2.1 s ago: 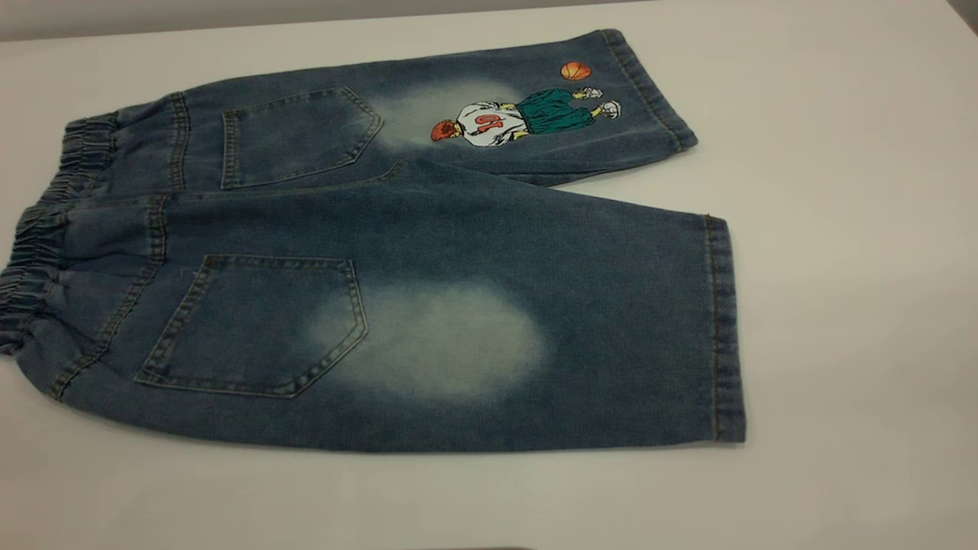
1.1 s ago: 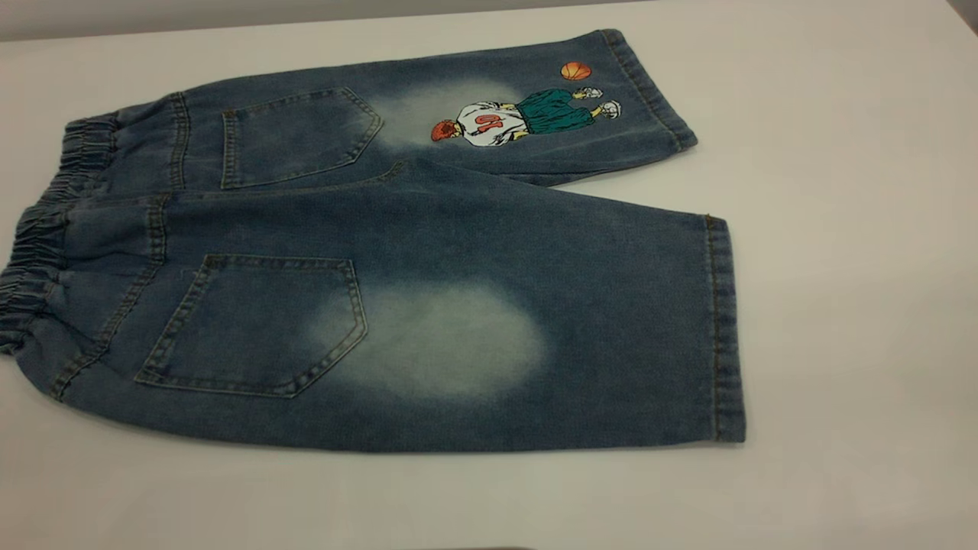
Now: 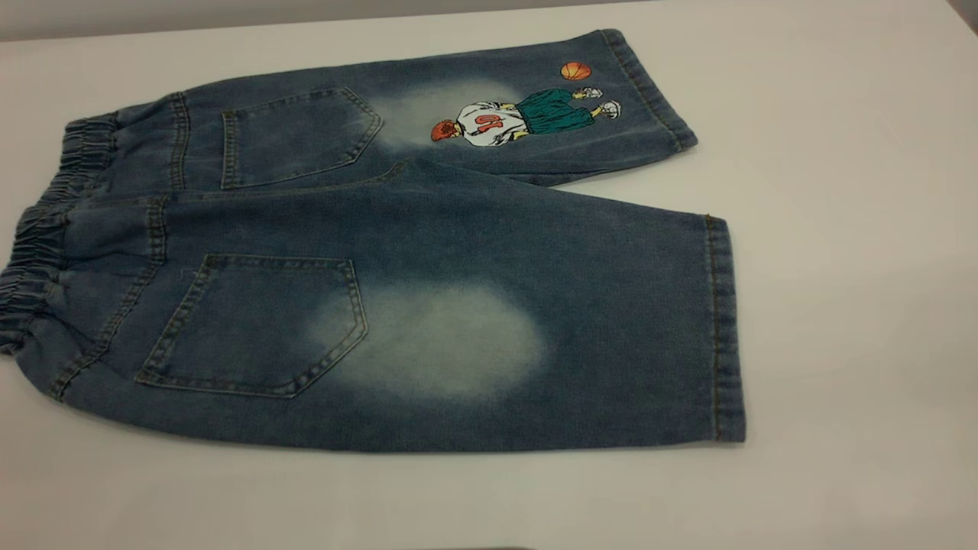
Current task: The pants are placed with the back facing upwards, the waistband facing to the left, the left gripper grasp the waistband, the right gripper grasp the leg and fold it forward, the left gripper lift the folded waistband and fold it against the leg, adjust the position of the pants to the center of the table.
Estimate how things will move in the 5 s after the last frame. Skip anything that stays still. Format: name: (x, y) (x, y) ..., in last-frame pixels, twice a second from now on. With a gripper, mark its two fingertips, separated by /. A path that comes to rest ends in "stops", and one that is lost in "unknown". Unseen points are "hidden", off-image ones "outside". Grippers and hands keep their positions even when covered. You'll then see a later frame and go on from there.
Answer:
left gripper: outside outside outside outside outside outside (34, 342)/(24, 353) (27, 334)/(20, 339) (19, 301)/(13, 305) (34, 248)/(27, 253) (51, 245)/(42, 249)

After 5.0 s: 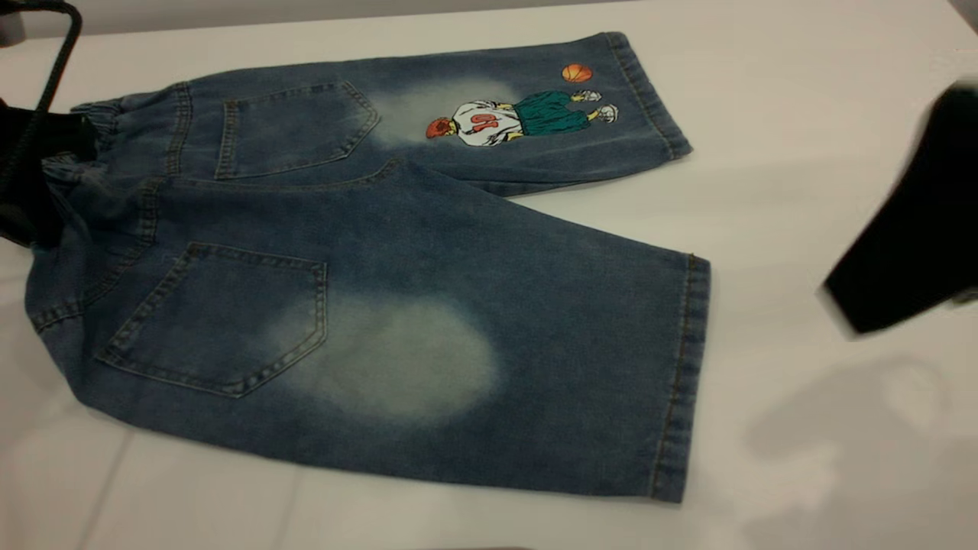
blue denim pants: (367, 263) (367, 263) (367, 263) (367, 263) (367, 263) (367, 263) (366, 260) (364, 250) (362, 241) (365, 216) (379, 158)
left gripper: (52, 244)/(43, 249) (52, 246)/(43, 251) (52, 246)/(43, 251) (52, 246)/(43, 251) (52, 246)/(43, 251) (52, 246)/(43, 251) (53, 245)/(44, 250) (56, 242)/(47, 247) (59, 239)/(50, 245) (59, 211)/(49, 217) (56, 119)/(45, 127)
right gripper: (836, 313)/(871, 321) (751, 318)/(827, 291) (758, 305)/(835, 262) (687, 415)/(728, 409) (636, 455)/(665, 474) (630, 470)/(652, 485) (624, 462)/(640, 473) (615, 406)/(629, 416) (606, 350)/(618, 358) (623, 268)/(634, 274) (701, 130)/(712, 133)

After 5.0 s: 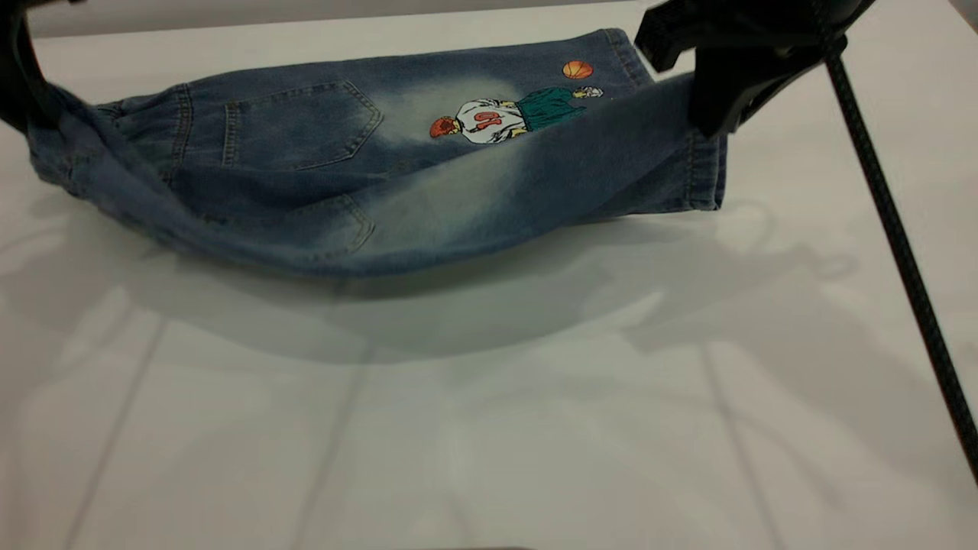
blue denim pants: (379, 159) (384, 149) (382, 123) (377, 109) (374, 102) (369, 101) (362, 109) stops
left gripper: (50, 125)/(40, 133) (120, 53)/(111, 59) outside (127, 24)/(119, 34) (128, 22)/(120, 31) (123, 17)/(114, 29) (113, 12)/(103, 28) (128, 5)/(86, 58) (139, 14)/(66, 55) outside outside
right gripper: (703, 131)/(714, 134) (676, 111)/(687, 115) (693, 46)/(704, 51) (707, 8)/(719, 13) (699, 10)/(711, 14) outside outside outside outside outside (445, 26)/(535, 3)

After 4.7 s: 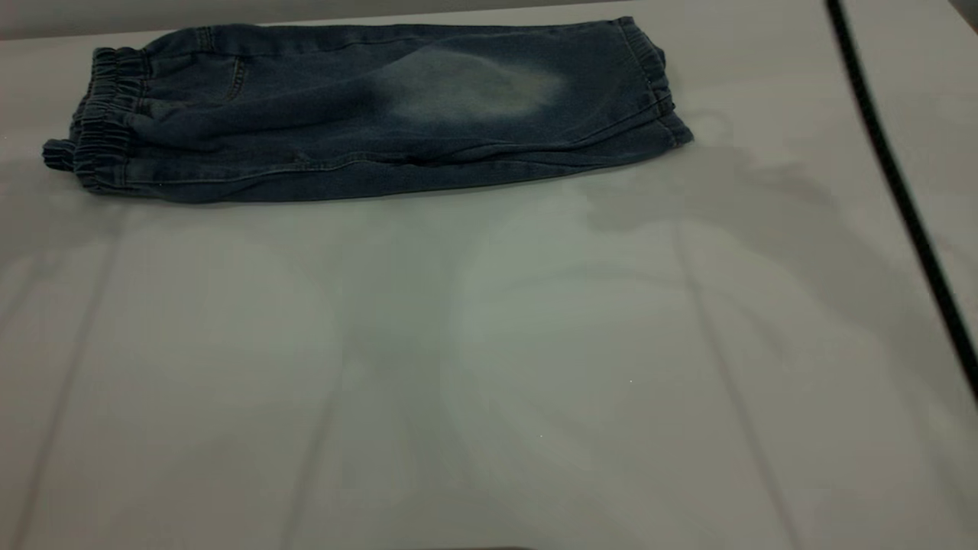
blue denim pants: (367, 110) (367, 110) (367, 110) (367, 110) (367, 110) (368, 111) (335, 97) (295, 89) (297, 97) (309, 107) (328, 116)
left gripper: outside outside outside (104, 138)/(33, 156) (129, 148)/(75, 169) (127, 146)/(103, 159) (74, 31)/(59, 39) outside outside outside outside
right gripper: outside (445, 26)/(535, 3) (397, 44)/(490, 16) (369, 52)/(463, 20) (360, 36)/(453, 10) (354, 61)/(441, 35) (380, 146)/(453, 123) (350, 230)/(418, 207) (344, 174)/(396, 165) (350, 133)/(387, 136) (360, 147)/(390, 154)

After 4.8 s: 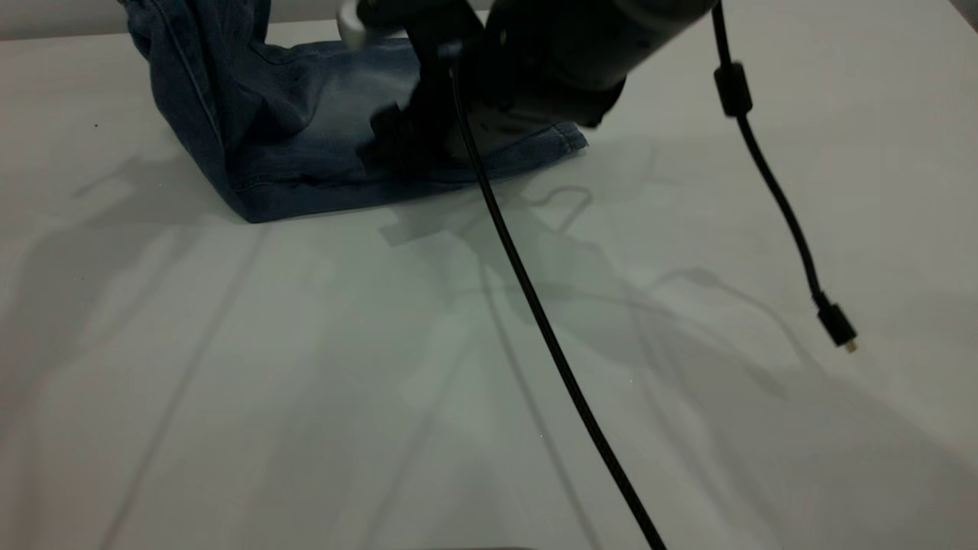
blue denim pants: (324, 113) (337, 122) (349, 131) (377, 137) (410, 141) (410, 147) (410, 153) (410, 153) (410, 153) (414, 147) (419, 142)
left gripper: outside outside outside outside (443, 47)/(425, 50) (434, 70)/(387, 64) (425, 93)/(350, 78) (364, 118)/(295, 94) (395, 162)/(336, 134) (415, 194)/(371, 168) (413, 178)/(358, 152)
right gripper: (370, 162)/(400, 171) (340, 117)/(369, 116) (310, 72)/(337, 62) outside outside outside outside outside outside outside outside

